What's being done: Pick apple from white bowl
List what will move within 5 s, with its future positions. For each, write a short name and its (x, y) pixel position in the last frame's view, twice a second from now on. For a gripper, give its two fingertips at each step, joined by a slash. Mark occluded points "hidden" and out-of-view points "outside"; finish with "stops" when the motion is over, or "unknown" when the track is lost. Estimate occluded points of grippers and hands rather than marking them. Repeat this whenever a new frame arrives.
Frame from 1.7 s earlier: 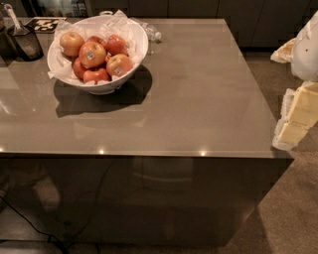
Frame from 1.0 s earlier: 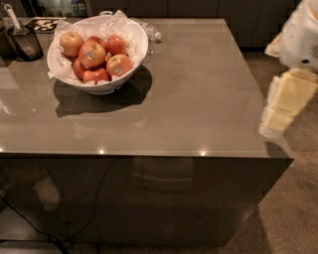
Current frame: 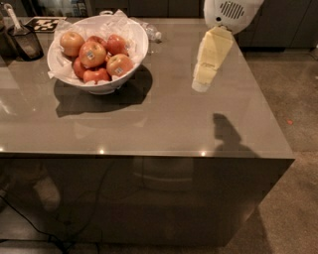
robot gripper with yellow fingers: (199, 89)/(211, 24) (179, 82)/(192, 20) (159, 74)/(173, 16) (143, 68)/(157, 12) (120, 61)/(133, 11) (99, 53)/(110, 10) (94, 54)/(107, 14) (88, 59)/(103, 22) (86, 60)/(101, 28) (87, 60)/(101, 30) (85, 61)/(102, 27)

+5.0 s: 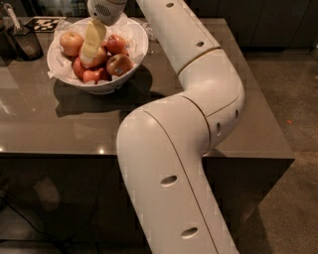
robot gripper with yellow fingers: (85, 61)/(102, 27) (85, 65)/(101, 31) (86, 70)/(103, 34) (88, 74)/(107, 37) (89, 75)/(108, 39) (90, 73)/(107, 41) (94, 70)/(106, 47) (98, 66)/(104, 54) (93, 71)/(105, 47) (86, 76)/(104, 39) (77, 76)/(96, 39)

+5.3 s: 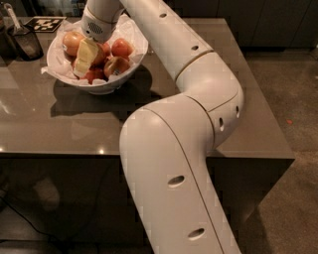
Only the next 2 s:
red-yellow apple with sticker: (92, 54) (90, 56) (90, 56) (88, 54) (84, 48)
robot gripper with yellow fingers: (79, 75)/(95, 41) (83, 70)/(94, 47) (84, 68)/(93, 49) (82, 65)/(92, 46) (74, 57)/(88, 40)

